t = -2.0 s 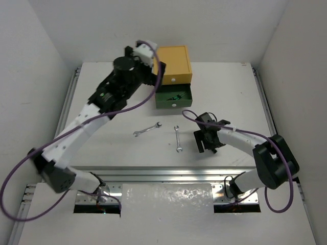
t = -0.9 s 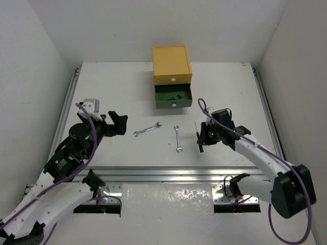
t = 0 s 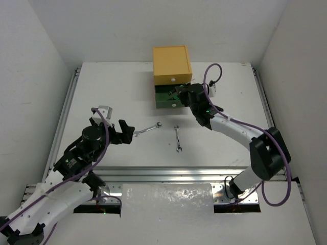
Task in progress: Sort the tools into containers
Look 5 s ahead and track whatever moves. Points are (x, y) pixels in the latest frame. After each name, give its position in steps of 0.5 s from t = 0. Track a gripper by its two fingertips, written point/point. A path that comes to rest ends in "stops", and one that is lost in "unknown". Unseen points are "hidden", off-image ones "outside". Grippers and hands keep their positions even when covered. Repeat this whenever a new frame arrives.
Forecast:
black and green screwdriver: (177, 89) (170, 91) hidden hidden hidden hidden hidden hidden hidden hidden hidden
green drawer: (174, 96) (174, 96) (174, 96) (174, 96) (173, 94) (172, 91) (172, 89) stops
robot's left gripper: (116, 125)/(134, 127) (118, 125)/(136, 128) (117, 125)/(135, 128) (118, 125)/(136, 128) (122, 126)/(139, 129) (124, 127)/(141, 131) (124, 127)/(141, 131) (125, 127)/(141, 131) stops
robot's right gripper: (177, 88)/(178, 89) (172, 85)/(174, 90) (170, 90)/(174, 93) (172, 117)/(177, 117) (172, 106)/(174, 106) (170, 97)/(172, 97) (171, 91)/(173, 91) (172, 100)/(177, 100) (171, 99)/(177, 99) (171, 100)/(176, 99) (171, 96)/(175, 96)

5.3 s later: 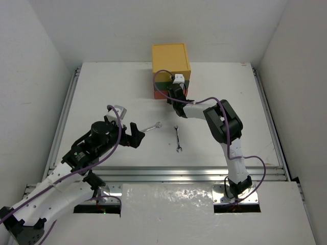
robot's right gripper: (170, 95)/(173, 95) (170, 94)/(173, 94) (170, 94)/(174, 94) (170, 93)/(173, 93) (170, 93)/(172, 93) (172, 102)/(174, 102) (170, 105)/(177, 105) (166, 119)/(179, 117) (172, 135)/(178, 133) (176, 135)/(176, 135) (177, 134)/(177, 134)

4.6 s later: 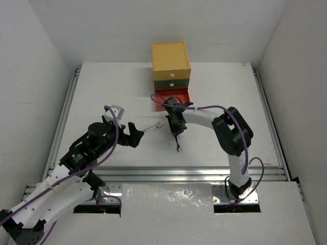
silver wrench: (148, 129) (148, 129) (148, 129) (148, 129) (148, 129) (148, 129) (148, 129) (148, 129) (151, 133) (153, 139) (153, 140)
robot's left gripper: (126, 127)/(142, 132) (126, 127)/(143, 132) (126, 127)/(143, 132) (127, 127)/(143, 132) (128, 129)/(145, 133) (140, 123)/(155, 129) (141, 123)/(151, 127) (145, 129)/(150, 131) (152, 133)/(153, 134) (152, 137)/(152, 137) (150, 134)/(157, 137)
robot's right gripper: (176, 135)/(176, 135) (176, 130)/(176, 130) (160, 94)/(160, 94) (168, 93)/(168, 92) (168, 97)/(172, 84) (176, 133)/(187, 120) (180, 144)/(189, 132) stops

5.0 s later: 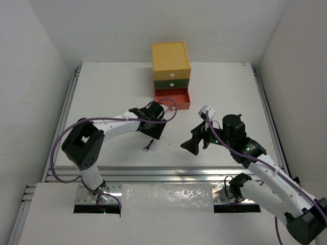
red drawer: (172, 100) (172, 100) (172, 100) (172, 100) (172, 100) (172, 100) (172, 100) (172, 100) (172, 100) (172, 98) (170, 93)
silver wrench: (153, 140) (153, 139) (155, 139) (156, 137) (159, 123) (166, 101) hidden (171, 104) (171, 104) (171, 104) hidden
robot's left gripper: (150, 135)/(158, 138) (149, 142)/(156, 145) (153, 142)/(155, 143) (155, 142)/(155, 142) (157, 128)/(157, 129) (169, 89)/(169, 90) (167, 91)/(168, 92) (154, 78)/(168, 87) (110, 118)/(131, 117) (117, 126)/(135, 129) (121, 126)/(138, 130)
robot's right gripper: (181, 145)/(190, 132) (181, 145)/(190, 132) (182, 145)/(191, 133) (182, 145)/(191, 132) (183, 145)/(192, 132) (185, 144)/(195, 131) (186, 145)/(196, 131) (184, 135)/(197, 127) (180, 114)/(183, 114) (175, 102)/(179, 102) (174, 92)/(177, 92)

